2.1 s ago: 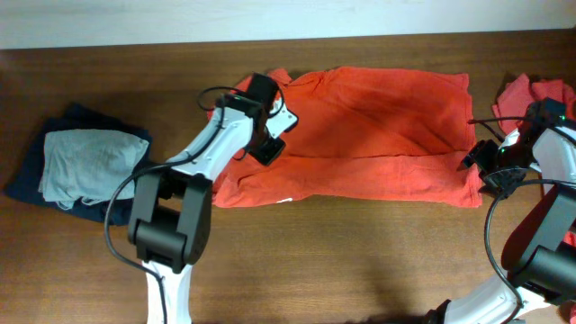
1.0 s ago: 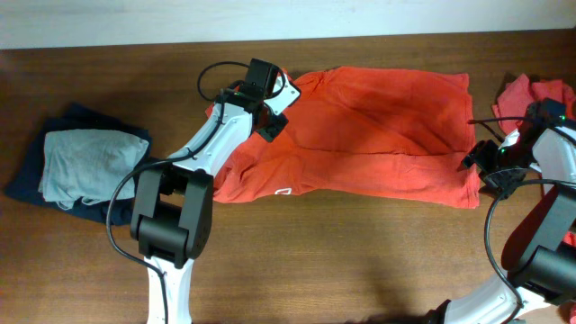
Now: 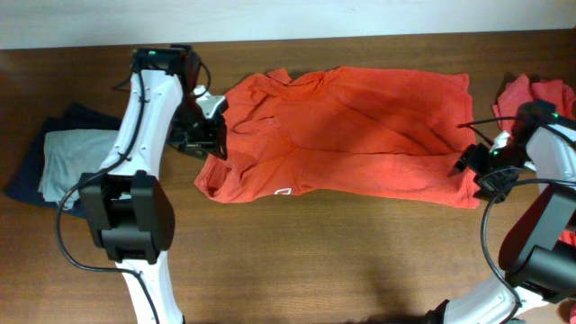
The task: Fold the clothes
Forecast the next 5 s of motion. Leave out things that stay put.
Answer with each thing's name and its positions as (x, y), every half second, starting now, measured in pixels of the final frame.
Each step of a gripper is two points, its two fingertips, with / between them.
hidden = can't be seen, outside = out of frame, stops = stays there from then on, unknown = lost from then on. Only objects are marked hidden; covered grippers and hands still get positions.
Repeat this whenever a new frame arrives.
orange-red T-shirt: (342, 136) (342, 136) (342, 136) (340, 136) (329, 140) (329, 140) (332, 142) (329, 145) (328, 146) (326, 145) (325, 161)
robot's left gripper: (209, 158)/(226, 158) (221, 186)/(240, 185) (209, 195)/(224, 194) (210, 194)/(210, 194) (191, 189)/(191, 189) (191, 185)/(191, 185) (187, 184)/(187, 184) (174, 188)/(185, 184) (181, 139)/(195, 137) (203, 181)/(221, 181) (210, 192)/(210, 192)
robot's right gripper: (448, 174)/(472, 194) (439, 182)/(465, 202) (436, 186)/(463, 205) (439, 183)/(465, 202) (442, 188)/(460, 201) (438, 198)/(444, 203) (467, 204)/(467, 204) (473, 193)/(485, 202) (461, 153)/(477, 166) (415, 193)/(430, 203) (424, 206)/(425, 206)

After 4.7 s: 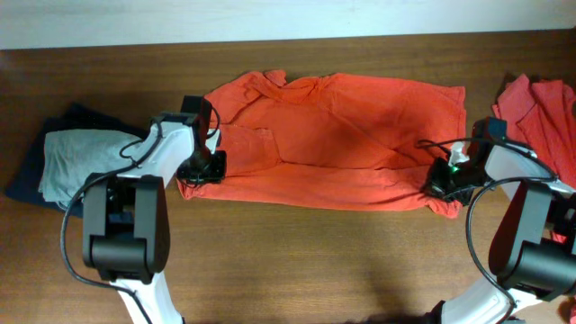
orange-red T-shirt: (326, 144) (325, 173) (326, 182) (327, 189) stops
robot's left gripper: (206, 181)/(217, 180) (208, 222)/(208, 222) (203, 233)/(211, 231) (206, 148)/(235, 149) (247, 100)/(273, 112) (290, 102)/(310, 122) (292, 112)/(292, 112) (280, 86)/(280, 86) (263, 127)/(263, 127) stops
robot's right gripper: (422, 191)/(424, 192) (436, 225)/(436, 225) (447, 212)/(465, 224) (441, 160)/(469, 178) (430, 162)/(457, 180) (430, 162)/(456, 181) (429, 165)/(456, 184) (429, 165)/(456, 184) (431, 157)/(458, 175) (444, 116)/(470, 131) (449, 108)/(476, 125)

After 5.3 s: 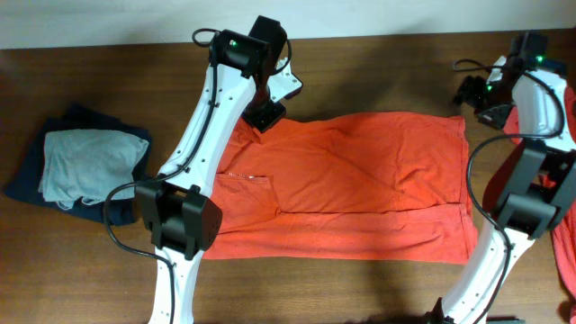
orange-red T-shirt: (328, 190) (328, 190) (328, 192) (327, 196) (327, 198) (327, 197) (325, 206) (324, 211) stops
robot's left gripper: (262, 124)/(262, 124) (262, 124)/(262, 124) (259, 123)/(259, 123) (247, 130)/(247, 130) (248, 126)/(248, 126) (246, 123)/(246, 123) (240, 153)/(240, 153) (221, 155)/(221, 155) (220, 154)/(220, 154) (216, 151)/(225, 158) (195, 114)/(217, 129)
robot's right gripper: (449, 104)/(475, 119) (444, 118)/(460, 126) (459, 126)/(459, 126) (466, 142)/(466, 142) (468, 136)/(468, 136) (457, 135)/(457, 135) (451, 177)/(451, 177) (497, 191)/(498, 191) (487, 192)/(487, 192) (474, 188)/(481, 191) (460, 154)/(467, 159)

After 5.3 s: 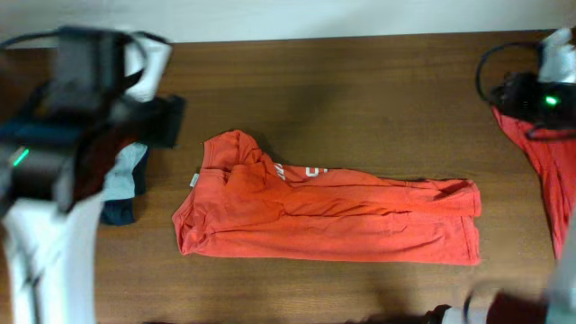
robot's left gripper: (121, 96)/(177, 111) (154, 126)/(203, 136) (223, 158)/(251, 171) (236, 183)/(236, 183) (218, 203)/(218, 203) (211, 202)/(226, 209) (236, 145)/(255, 154) (232, 162)/(232, 162) (200, 165)/(200, 165) (177, 170)/(193, 172) (178, 169)/(197, 172)
robot's right gripper: (490, 91)/(504, 96) (460, 135)/(496, 149) (443, 157)/(475, 173) (443, 157)/(475, 173) (442, 157)/(475, 172) (443, 156)/(475, 171) (443, 154)/(475, 170) (443, 154)/(475, 170) (443, 154)/(475, 170) (442, 150)/(478, 167) (427, 166)/(460, 183)

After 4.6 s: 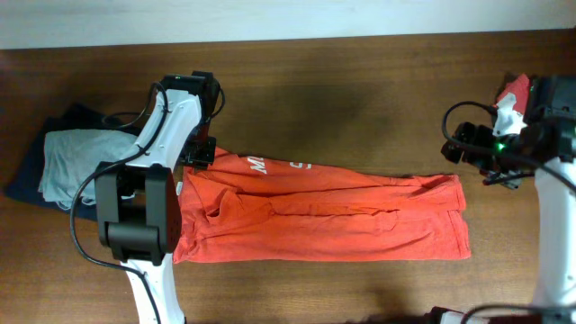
robot's left gripper: (177, 170)/(193, 172) (179, 169)/(197, 171) (180, 166)/(199, 168) (179, 164)/(198, 166) (178, 164)/(199, 166) (183, 165)/(206, 167) (183, 165)/(209, 168) (183, 167)/(211, 169) (182, 167)/(211, 170) (181, 167)/(212, 170) (186, 161)/(220, 163)
robot's right gripper: (442, 150)/(479, 168) (426, 171)/(454, 186) (426, 185)/(443, 196) (449, 219)/(450, 219) (446, 213)/(468, 223) (459, 187)/(486, 202) (451, 188)/(470, 201) (458, 219)/(460, 220) (462, 217)/(474, 224) (422, 184)/(438, 192) (433, 184)/(462, 193)

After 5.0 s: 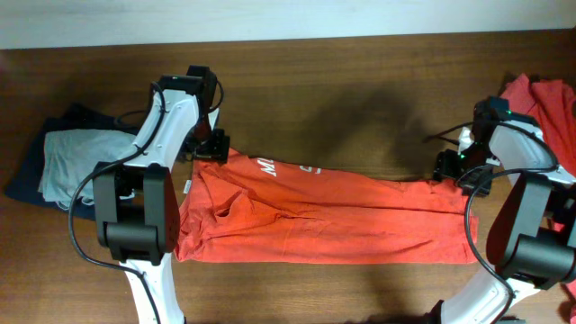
orange-red T-shirt: (320, 214) (320, 215) (320, 214) (316, 205) (313, 201) stops
robot's left gripper: (186, 161)/(220, 163) (209, 173)/(215, 173) (211, 175)/(212, 175) (204, 174)/(205, 174) (186, 171)/(202, 170) (173, 148)/(198, 146) (172, 151)/(197, 149) (172, 150)/(198, 150) (172, 150)/(198, 149) (172, 146)/(198, 145) (171, 145)/(199, 145)
robot's right gripper: (433, 184)/(462, 193) (441, 186)/(471, 199) (446, 190)/(459, 196) (455, 174)/(456, 174) (448, 154)/(464, 166) (448, 163)/(478, 184) (434, 169)/(455, 186) (431, 171)/(446, 191) (454, 183)/(476, 205) (437, 191)/(465, 208) (429, 191)/(451, 205)

